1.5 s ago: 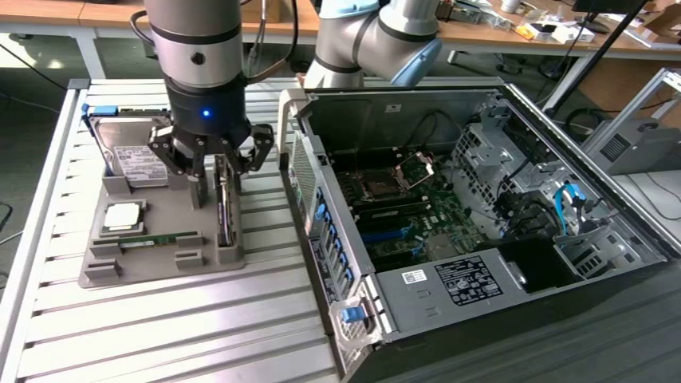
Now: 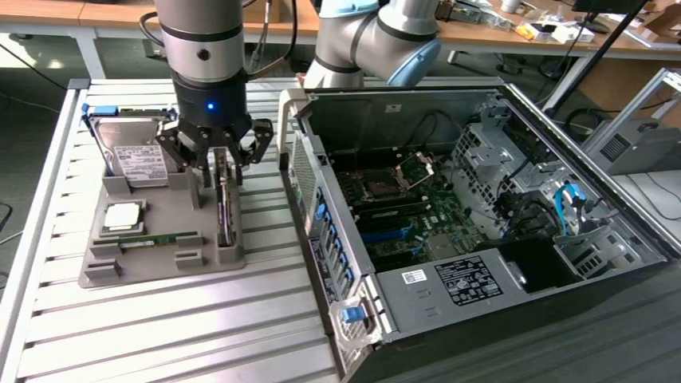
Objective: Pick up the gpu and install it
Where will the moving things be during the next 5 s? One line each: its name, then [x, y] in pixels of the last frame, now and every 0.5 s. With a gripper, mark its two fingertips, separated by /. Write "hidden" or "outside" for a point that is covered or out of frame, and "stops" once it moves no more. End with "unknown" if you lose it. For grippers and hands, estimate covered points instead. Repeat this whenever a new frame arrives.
gripper: [237, 181]/[209, 183] [233, 182]/[205, 184] [232, 186]/[204, 188] [232, 190]/[205, 192] [232, 191]/[205, 193] [232, 192]/[205, 194] [232, 192]/[205, 194] [225, 194]/[213, 194] stops

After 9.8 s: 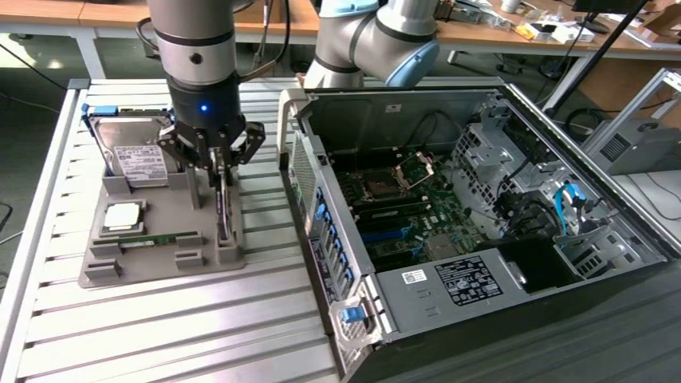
graphics card: [222, 194] [222, 192] [222, 191] [221, 189] [221, 188] [221, 187] [221, 185] [221, 183] [221, 181] stops
gripper: [224, 182]/[211, 183] [224, 181]/[211, 182] [224, 180]/[211, 180] [224, 178]/[211, 179] [223, 177]/[211, 178] [223, 175]/[211, 176] [223, 174]/[210, 175] [223, 171]/[210, 172] [223, 169]/[210, 170] stops

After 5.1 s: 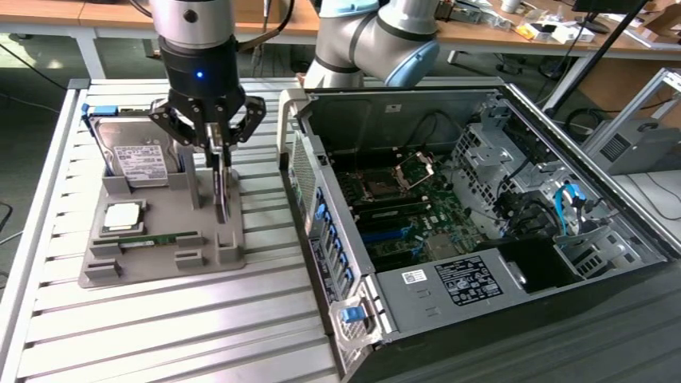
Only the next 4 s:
graphics card: [220, 176] [220, 174] [220, 172] [219, 171] [219, 169] [219, 167] [219, 165] stops
gripper: [222, 163]/[209, 164] [222, 161]/[209, 162] [222, 159]/[209, 160] [222, 158]/[208, 158] [221, 156]/[208, 157] [221, 154]/[208, 155] stops

